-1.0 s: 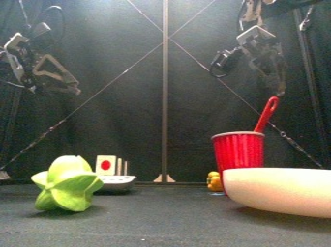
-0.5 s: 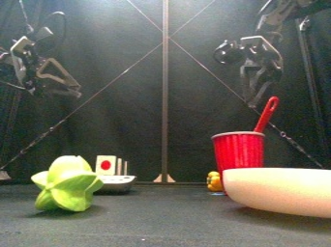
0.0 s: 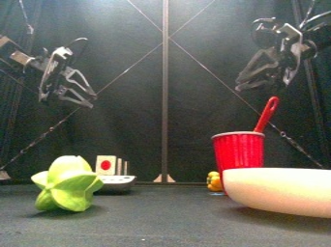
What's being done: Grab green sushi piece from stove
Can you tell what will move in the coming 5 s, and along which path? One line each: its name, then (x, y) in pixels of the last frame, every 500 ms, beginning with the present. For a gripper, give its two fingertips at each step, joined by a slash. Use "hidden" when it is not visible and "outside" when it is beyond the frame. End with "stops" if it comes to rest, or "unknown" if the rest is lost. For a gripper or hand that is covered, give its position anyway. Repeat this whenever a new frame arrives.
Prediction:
robot's left gripper: (87, 106)/(95, 92) (100, 113)/(113, 101) (130, 84)/(139, 68) (135, 81)/(142, 66) (123, 97)/(134, 85) (127, 92)/(139, 78) (112, 89)/(126, 84) (107, 105)/(123, 98) (110, 130)/(129, 121) (113, 149)/(135, 143) (110, 160)/(133, 155)
robot's right gripper: (239, 74)/(239, 88) (240, 67)/(236, 82) (243, 72)/(239, 86) (244, 72)/(239, 86) (244, 73)/(239, 87) (243, 73)/(239, 87) (243, 73)/(239, 87) (243, 73)/(239, 88) (244, 75)/(240, 89) stops

